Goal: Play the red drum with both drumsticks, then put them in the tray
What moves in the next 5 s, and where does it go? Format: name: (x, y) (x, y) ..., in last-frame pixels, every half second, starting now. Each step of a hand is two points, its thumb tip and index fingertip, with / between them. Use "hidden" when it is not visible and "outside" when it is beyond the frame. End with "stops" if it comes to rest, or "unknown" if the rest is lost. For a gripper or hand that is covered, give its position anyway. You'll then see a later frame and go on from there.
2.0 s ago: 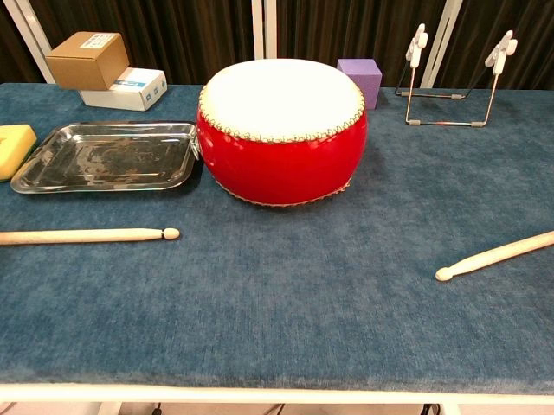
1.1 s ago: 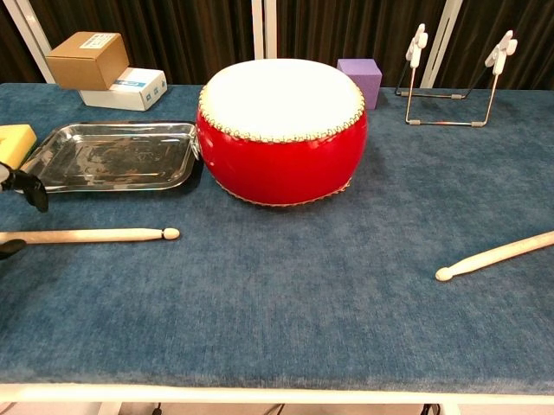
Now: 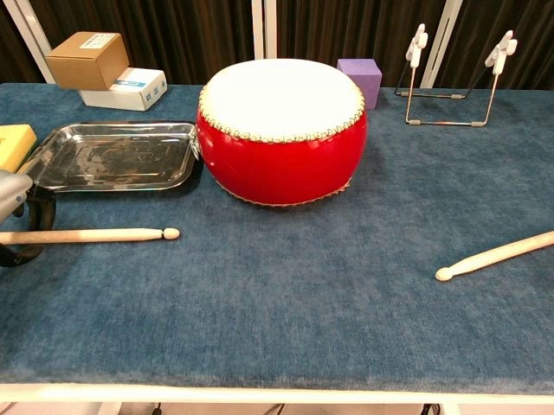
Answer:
wooden drumstick with black ring: (82, 236) (83, 235) (83, 218) (97, 185) (114, 179) (109, 181) (102, 181) (83, 143) (87, 87) (128, 69) (158, 79)
plain wooden drumstick: (529, 245) (529, 245) (529, 245) (529, 245) (529, 245) (529, 245) (524, 242) (521, 182) (510, 80) (443, 42) (404, 40)
left hand: (41, 248)/(45, 231) (40, 246)/(46, 232) (38, 233)/(43, 219) (45, 207)/(52, 188) (60, 202)/(65, 184) (56, 204)/(61, 187) (52, 203)/(57, 187) (31, 169)/(36, 152) (35, 109)/(39, 92) (79, 80)/(84, 66) (108, 86)/(114, 73)
right hand: outside outside outside outside (552, 251)/(547, 222) (552, 248)/(544, 230) (549, 246)/(543, 231) (544, 240)/(540, 224) outside (492, 50)/(495, 30) (455, 39)/(461, 18)

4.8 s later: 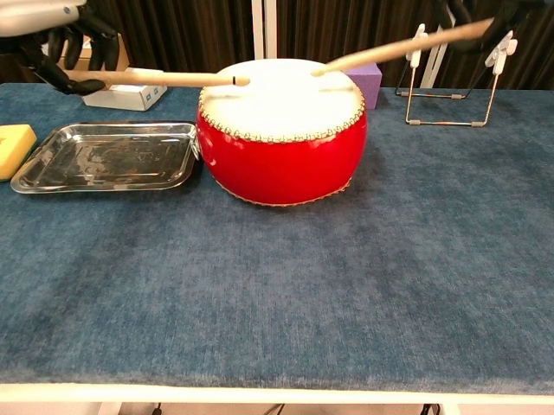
wooden drumstick with black ring: (154, 79) (163, 80) (167, 77) (165, 82) (144, 59) (95, 48) (62, 94) (105, 117) (128, 143) (127, 160) (129, 155)
plain wooden drumstick: (404, 48) (404, 29) (402, 20) (393, 27) (388, 55) (402, 18) hidden hidden (476, 23) (385, 46) (333, 43)
left hand: (103, 85)/(109, 72) (116, 88)/(122, 74) (124, 87)/(126, 73) (122, 91)/(123, 77) (100, 70)/(102, 54) (55, 65)/(58, 49) (21, 107)/(25, 93) (62, 129)/(66, 116) (70, 128)/(82, 103) (54, 88)/(67, 48) (93, 57)/(97, 29)
right hand: (455, 46)/(463, 23) (454, 29)/(457, 11) (450, 21)/(452, 4) (437, 32)/(450, 13) (428, 60)/(432, 43) (447, 31)/(451, 11) outside outside (515, 40)/(516, 20) (438, 58)/(435, 40) (381, 55)/(381, 37)

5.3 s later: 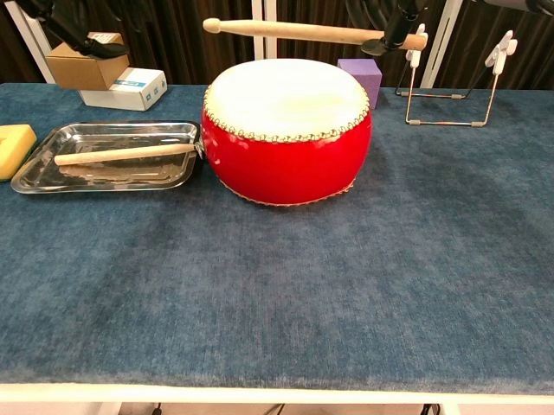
plain wooden drumstick: (315, 33) (287, 39) (260, 37) (248, 41) (237, 44) (235, 47) (231, 48) (225, 44) (223, 43) (218, 41) (206, 34)
left hand: (126, 49)/(139, 30) (159, 45)/(173, 17) (179, 47)/(186, 19) (184, 45)/(188, 28) (183, 46)/(186, 33) (183, 46)/(188, 35) (186, 45)/(190, 35) (190, 46)/(193, 33) (190, 47)/(193, 32) (187, 42)/(190, 28) (178, 27)/(181, 15)
right hand: (363, 48)/(363, 29) (333, 53)/(332, 34) (303, 52)/(303, 33) (289, 54)/(289, 35) (280, 57)/(280, 38) (279, 60)/(278, 41) (275, 61)/(275, 42) (269, 58)/(269, 39) (267, 56)/(268, 38) (273, 55)/(269, 29) (286, 52)/(270, 5)

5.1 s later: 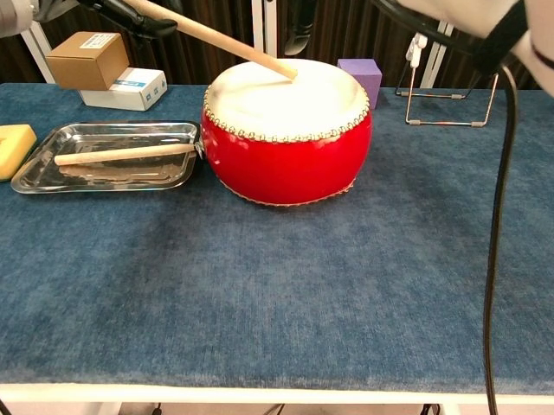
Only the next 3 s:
plain wooden drumstick: (203, 33) hidden (78, 1) (65, 89) (80, 128) (96, 140) (100, 143)
left hand: (176, 24)/(179, 12) (113, 3)/(117, 0) (35, 4)/(42, 0) (39, 91)/(43, 80) (60, 129)/(64, 118) (40, 138)/(39, 96) outside
right hand: (288, 52)/(270, 0) (385, 17)/(372, 0) (528, 47)/(532, 9) outside outside outside outside

